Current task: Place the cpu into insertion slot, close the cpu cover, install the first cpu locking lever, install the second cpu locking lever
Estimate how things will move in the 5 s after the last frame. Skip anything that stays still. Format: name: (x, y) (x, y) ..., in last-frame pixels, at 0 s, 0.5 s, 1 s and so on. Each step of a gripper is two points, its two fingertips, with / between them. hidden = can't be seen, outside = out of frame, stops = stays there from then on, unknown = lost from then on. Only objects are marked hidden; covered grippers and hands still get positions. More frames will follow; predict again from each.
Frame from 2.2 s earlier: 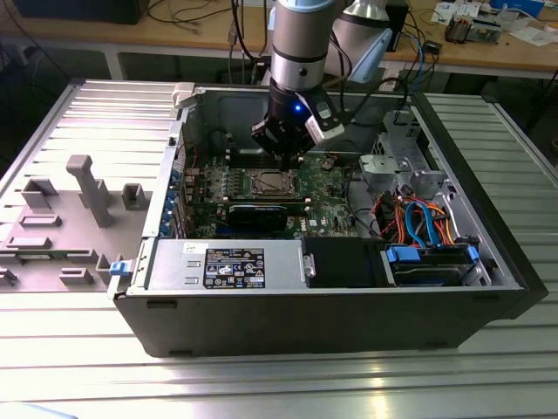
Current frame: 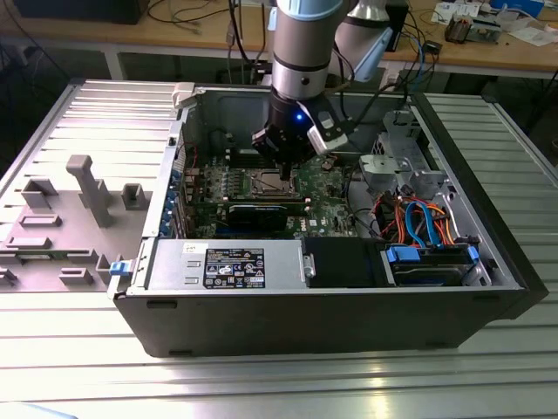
metal cpu locking lever: (290, 184) (287, 185) (285, 186) (282, 186) (279, 188) (276, 189) (273, 191) (271, 193) stops
gripper: (285, 176)/(285, 176) (286, 187)/(286, 187) (286, 186)/(285, 186) (280, 188)/(280, 188) (270, 189)/(269, 189) (260, 191)/(260, 191) (255, 193)/(255, 193) (252, 194)/(252, 195) stops

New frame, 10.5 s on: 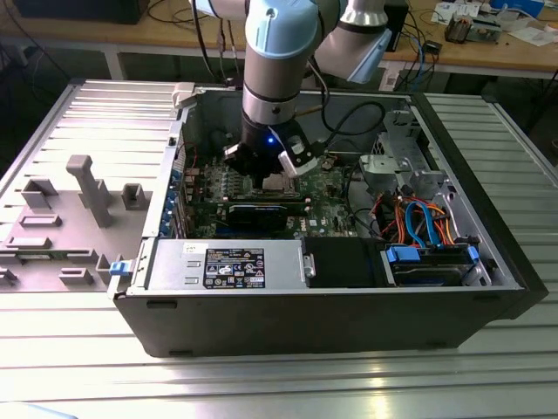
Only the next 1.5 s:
gripper: (258, 184)/(258, 185) (261, 188)/(260, 188) (264, 191)/(264, 191) (273, 188)/(273, 188)

